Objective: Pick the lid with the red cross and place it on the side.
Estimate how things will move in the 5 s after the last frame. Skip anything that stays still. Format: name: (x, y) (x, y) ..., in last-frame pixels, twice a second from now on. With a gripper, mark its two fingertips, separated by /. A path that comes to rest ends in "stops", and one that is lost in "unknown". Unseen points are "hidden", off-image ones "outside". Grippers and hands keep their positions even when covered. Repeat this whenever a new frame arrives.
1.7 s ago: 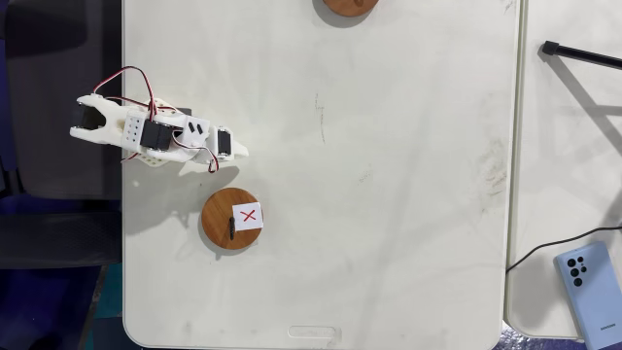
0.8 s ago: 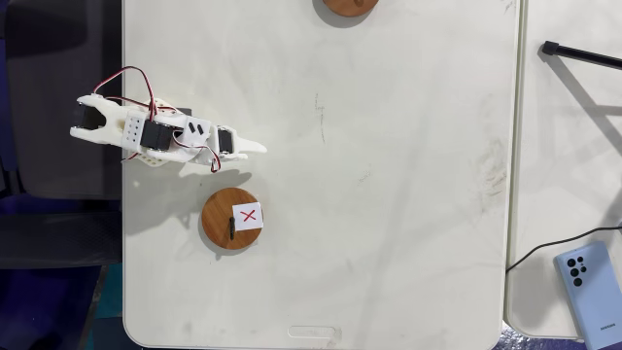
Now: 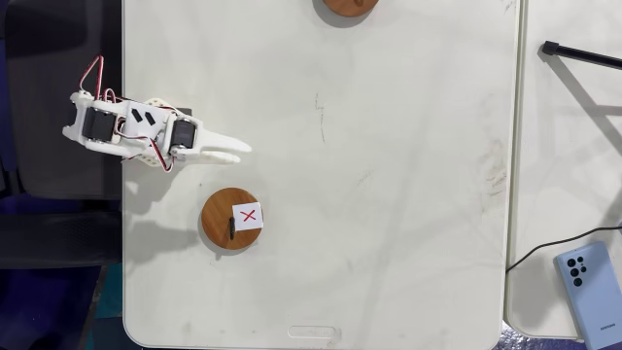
white robot gripper: (252, 149)/(240, 159) (245, 165)/(221, 172) (239, 182)/(202, 185) (235, 214)/(206, 215) (231, 247)/(209, 246) (234, 253)/(214, 254) (232, 254)/(216, 258) (228, 252)/(212, 257) (226, 254)/(210, 259) (230, 270)/(212, 272) (233, 258)/(210, 285)

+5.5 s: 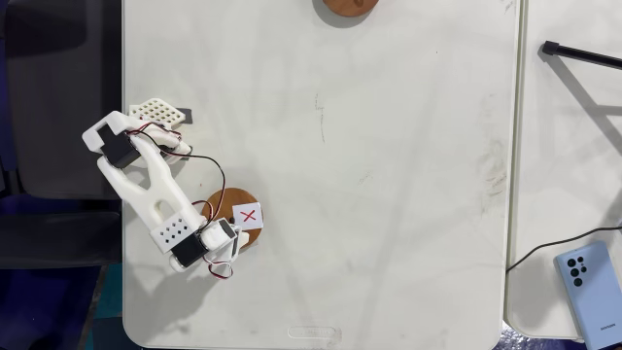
white robot gripper: (249, 236)/(225, 262) (247, 232)/(224, 256) (246, 228)/(223, 250) (249, 231)/(226, 253) (252, 233)/(230, 254) (251, 232)/(229, 252) (248, 234)/(227, 253) (247, 232)/(225, 251) (247, 226)/(225, 246) (251, 221)/(228, 242) (250, 220)/(227, 241)

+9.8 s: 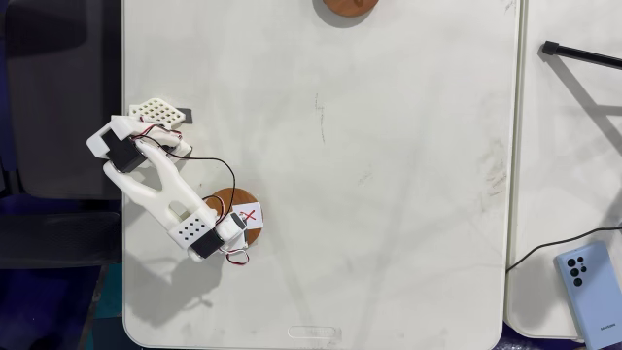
wooden lid with red cross: (232, 219) (232, 219) (232, 219) (232, 219) (232, 219) (231, 220) (229, 211) (240, 144) (252, 77) (169, 1) (180, 0)
white robot gripper: (240, 223)/(226, 233) (240, 223)/(229, 231) (239, 224)/(231, 228) (239, 224)/(231, 228) (239, 224)/(231, 228) (237, 226)/(230, 229) (232, 215)/(225, 219) (241, 144)/(235, 150) (250, 73)/(245, 80) (166, 0)/(163, 3) (174, 0)/(170, 2)

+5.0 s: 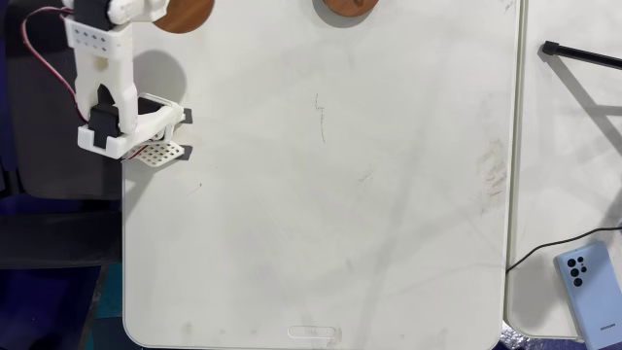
wooden lid with red cross: (180, 0) (203, 0) (212, 2) (216, 8) (215, 9) (218, 4) (216, 9) stops
white robot gripper: (174, 0)/(170, 2) outside outside (213, 3)/(219, 7) (212, 4)/(218, 8) (214, 0)/(220, 3) (213, 3)/(219, 7) (212, 3)/(218, 7) (211, 4)/(217, 8) (209, 3)/(217, 10) (202, 2)/(214, 15)

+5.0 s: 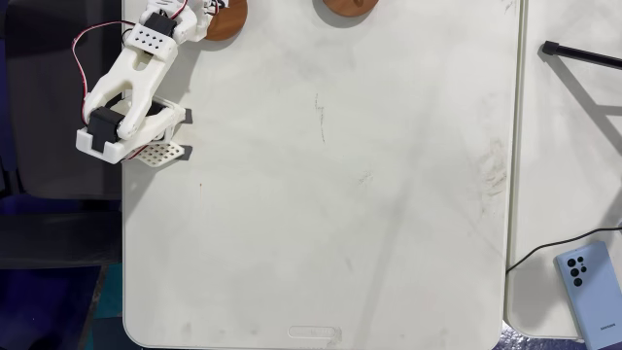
white robot gripper: (202, 2)/(214, 15) (202, 2)/(214, 15) (200, 4)/(209, 22) (212, 16)/(216, 35) (270, 76)/(263, 86) (247, 115)/(241, 120) (255, 125)/(250, 129) (259, 129)/(254, 133) stops

